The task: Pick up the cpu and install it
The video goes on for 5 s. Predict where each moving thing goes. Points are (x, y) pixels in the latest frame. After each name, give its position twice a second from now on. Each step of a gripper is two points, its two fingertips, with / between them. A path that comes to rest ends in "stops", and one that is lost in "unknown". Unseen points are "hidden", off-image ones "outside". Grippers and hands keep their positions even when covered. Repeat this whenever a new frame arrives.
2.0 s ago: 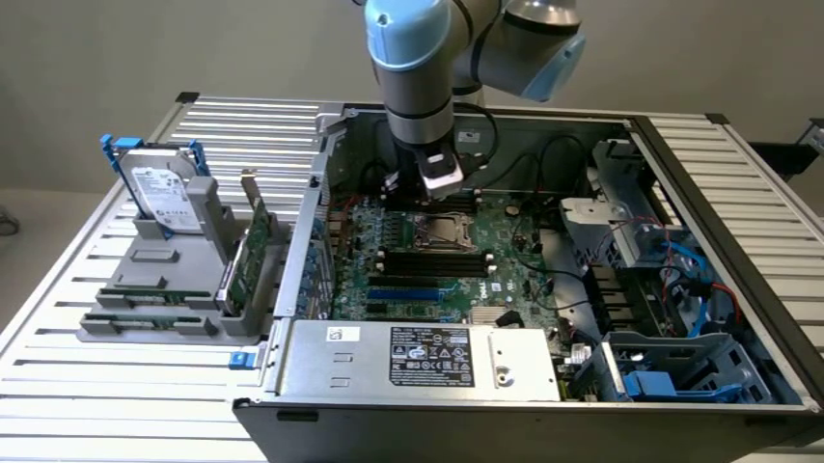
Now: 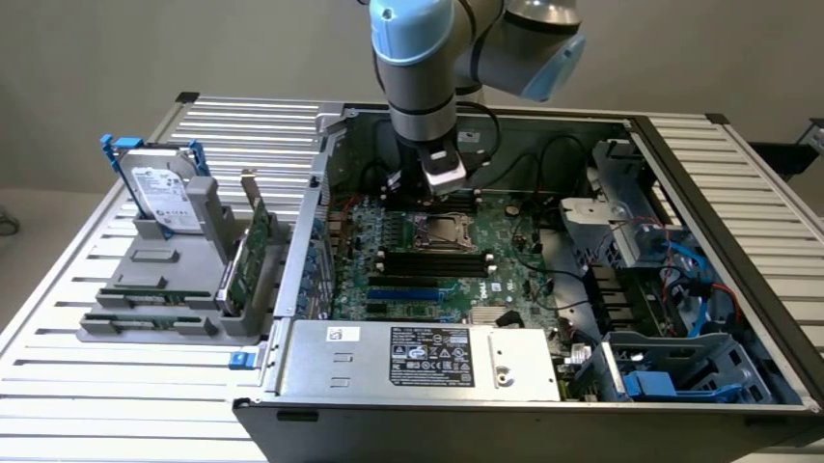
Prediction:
gripper: (435, 211)/(436, 211) (435, 210)/(436, 210) (435, 210)/(436, 210) (435, 210)/(436, 210) (435, 209)/(435, 209) (435, 206)/(436, 206) (435, 201)/(435, 201) (433, 195)/(433, 195) (426, 192)/(427, 192) (419, 192)/(419, 192) (419, 196)/(420, 195)

